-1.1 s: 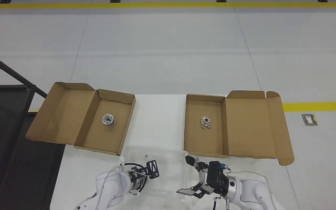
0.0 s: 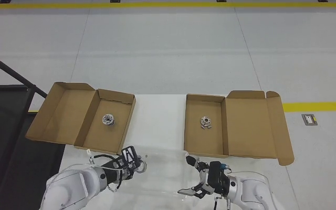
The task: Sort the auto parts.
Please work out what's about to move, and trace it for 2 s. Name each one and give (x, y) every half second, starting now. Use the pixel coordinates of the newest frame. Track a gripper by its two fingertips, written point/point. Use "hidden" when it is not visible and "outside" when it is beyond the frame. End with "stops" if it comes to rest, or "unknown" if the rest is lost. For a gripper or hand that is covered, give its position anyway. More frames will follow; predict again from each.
silver metal ring: (140, 166) (103, 149) (99, 140) (104, 137) (112, 138)
robot's left gripper: (141, 159)/(141, 159) (101, 140)/(101, 141) (94, 131)/(95, 131) (98, 134)/(98, 134) (111, 134)/(111, 134)

